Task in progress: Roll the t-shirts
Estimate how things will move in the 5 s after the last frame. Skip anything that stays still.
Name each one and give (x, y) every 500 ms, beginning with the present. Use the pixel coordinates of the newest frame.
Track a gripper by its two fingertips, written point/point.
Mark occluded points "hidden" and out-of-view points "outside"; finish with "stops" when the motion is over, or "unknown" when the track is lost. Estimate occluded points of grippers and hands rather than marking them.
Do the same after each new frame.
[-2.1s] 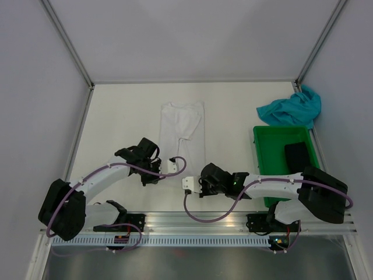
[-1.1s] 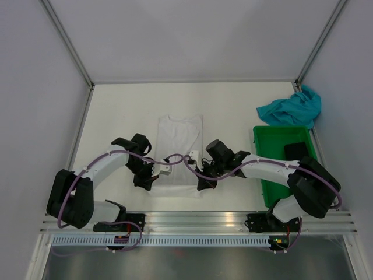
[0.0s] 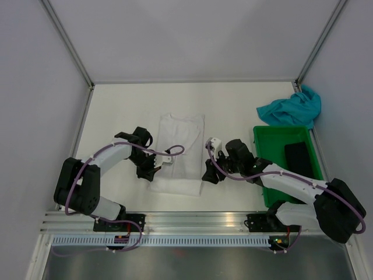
white t-shirt: (178, 156) (178, 156) (179, 155) (180, 153) (180, 153) (180, 153) (180, 153) (180, 152) (180, 151) (181, 149) (181, 148)
robot's left gripper: (152, 180)/(152, 180) (153, 180)/(153, 180) (151, 167)/(151, 168) (152, 163)/(154, 165) (157, 177)/(157, 178) (157, 175)/(158, 176) (156, 175)/(157, 176) (156, 175)/(157, 176) (157, 168)/(159, 172) (156, 183)/(157, 190) (157, 181)/(157, 182)
robot's right gripper: (202, 179)/(206, 173) (195, 181)/(198, 178) (196, 179)/(196, 179) (199, 178)/(199, 178) (200, 176)/(203, 174) (204, 153)/(207, 151) (196, 186)/(200, 173) (200, 191)/(200, 179) (200, 185)/(200, 184) stops

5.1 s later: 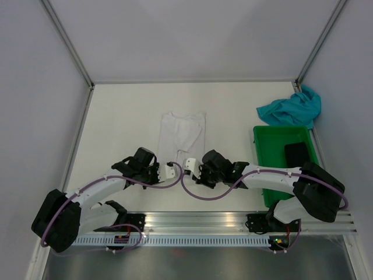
white t-shirt: (181, 148) (174, 156) (174, 162) (174, 162) (174, 162) (174, 162) (172, 159) (171, 158) (171, 157) (171, 154) (171, 154)
robot's left gripper: (157, 181)/(157, 181) (149, 193)/(149, 193) (147, 189)/(147, 189) (149, 189)/(149, 189) (149, 189)/(149, 189) (149, 186)/(149, 186) (146, 182)/(146, 182) (146, 181)/(146, 181) (146, 180)/(146, 180) (146, 170)/(147, 172) (146, 164)/(149, 173)
robot's right gripper: (198, 182)/(198, 182) (195, 189)/(195, 188) (196, 194)/(197, 190) (197, 192)/(201, 184) (195, 188)/(195, 187) (195, 189)/(195, 189) (196, 183)/(196, 183) (188, 179)/(192, 171) (190, 192)/(191, 181) (192, 183)/(192, 183) (192, 183)/(192, 183)

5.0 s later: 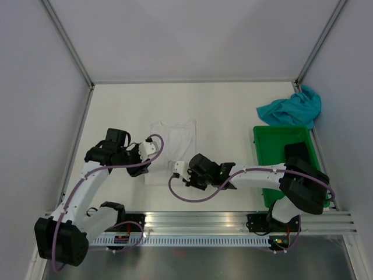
white t-shirt: (171, 154) (173, 154) (174, 155) (174, 158) (169, 170) (168, 170) (169, 170) (171, 170) stops
robot's left gripper: (145, 163)/(148, 171) (152, 171)/(154, 184) (152, 177)/(153, 185) (151, 183)/(151, 183) (147, 197)/(147, 197) (146, 196)/(146, 196) (145, 188)/(146, 199) (146, 186)/(147, 193) (148, 191)/(148, 191) stops
robot's right gripper: (192, 183)/(192, 183) (193, 186)/(193, 186) (193, 186)/(193, 186) (193, 188)/(193, 188) (194, 195)/(197, 187) (189, 202)/(194, 190) (187, 200)/(187, 200) (188, 198)/(189, 197) (192, 200)/(193, 199) (193, 199)/(197, 193) (188, 203)/(192, 191)

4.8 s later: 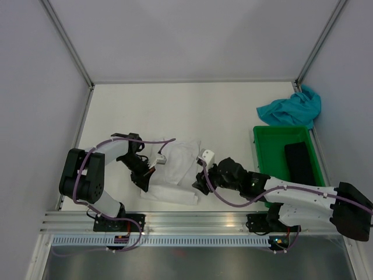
robot's left gripper: (147, 191)/(147, 191) (148, 190)/(148, 190) (149, 188)/(149, 188) (148, 185)/(149, 189) (145, 165)/(148, 175) (151, 182)/(152, 195) (152, 183)/(153, 196) (150, 192)/(150, 192) (148, 200)/(148, 200) stops
robot's right gripper: (192, 186)/(197, 177) (190, 209)/(190, 196) (190, 201)/(190, 189) (192, 192)/(192, 192) (191, 196)/(191, 196) (192, 191)/(192, 191) (193, 193)/(193, 193) (195, 195)/(195, 195) (196, 197)/(199, 186) (195, 210)/(197, 193) (193, 202)/(193, 200)

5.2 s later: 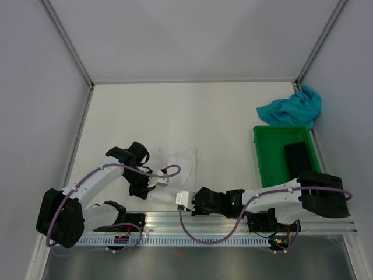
robot's left gripper: (146, 198)/(146, 198) (147, 193)/(147, 194) (150, 187)/(150, 187) (151, 185)/(151, 185) (150, 183)/(151, 188) (152, 189)/(152, 189) (154, 186)/(154, 186) (155, 182)/(156, 185) (157, 155)/(161, 160) (159, 160)/(159, 160) (157, 159)/(157, 159)
robot's right gripper: (192, 204)/(192, 204) (194, 201)/(194, 201) (196, 194)/(199, 185) (194, 199)/(198, 187) (194, 192)/(194, 192) (192, 196)/(192, 196) (198, 194)/(198, 194) (200, 193)/(200, 193) (200, 188)/(200, 188) (199, 188)/(199, 188) (203, 197)/(203, 197)

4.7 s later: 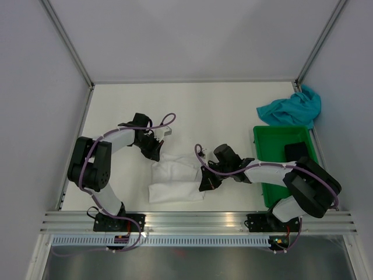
robot's left gripper: (159, 160)/(159, 160) (157, 159)/(157, 159) (154, 156)/(158, 161) (152, 158)/(156, 165) (154, 186)/(156, 194) (157, 189)/(157, 189) (157, 191)/(157, 191) (157, 190)/(157, 190) (159, 176)/(161, 183) (159, 177)/(159, 190) (154, 187)/(154, 198)
robot's right gripper: (200, 189)/(200, 189) (203, 197)/(203, 197) (199, 194)/(201, 193) (200, 188)/(205, 184) (200, 187)/(205, 183) (201, 175)/(206, 168) (202, 202)/(200, 190) (198, 193)/(198, 193) (198, 196)/(198, 196) (194, 194)/(194, 194) (195, 195)/(195, 195)

